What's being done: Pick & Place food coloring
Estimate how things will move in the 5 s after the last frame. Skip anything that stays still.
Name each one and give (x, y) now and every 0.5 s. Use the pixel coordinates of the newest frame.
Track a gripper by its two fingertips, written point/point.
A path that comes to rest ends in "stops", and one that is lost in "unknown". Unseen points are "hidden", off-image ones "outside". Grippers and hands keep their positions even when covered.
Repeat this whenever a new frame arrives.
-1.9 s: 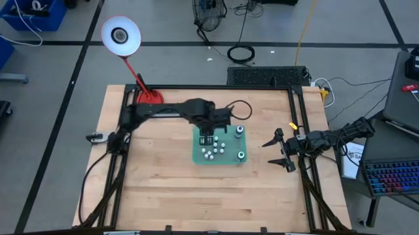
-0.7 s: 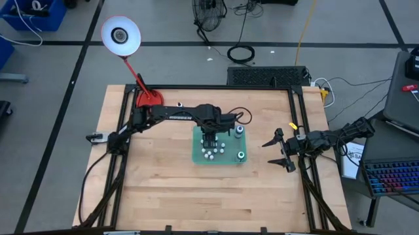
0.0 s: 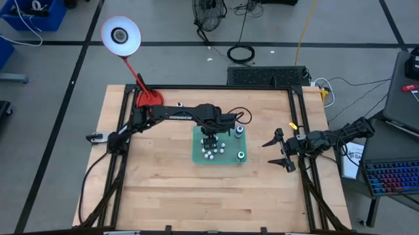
robot's left gripper: (207, 128)/(208, 140) (202, 122)/(203, 133) (192, 99)/(197, 107) (176, 98)/(183, 104) (176, 103)/(183, 110) (177, 106)/(183, 112) (183, 110)/(185, 115) (193, 143)/(193, 149) (198, 148)/(198, 154) (198, 150)/(198, 156) (197, 153)/(197, 158)

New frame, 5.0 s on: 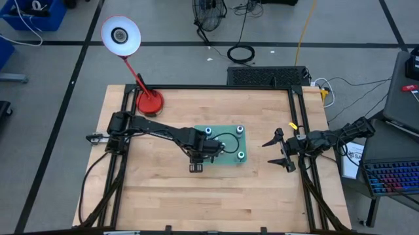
robot's left gripper: (197, 153)/(197, 158) (196, 150)/(196, 163) (196, 135)/(196, 154) (178, 121)/(182, 140) (168, 124)/(169, 141) stops

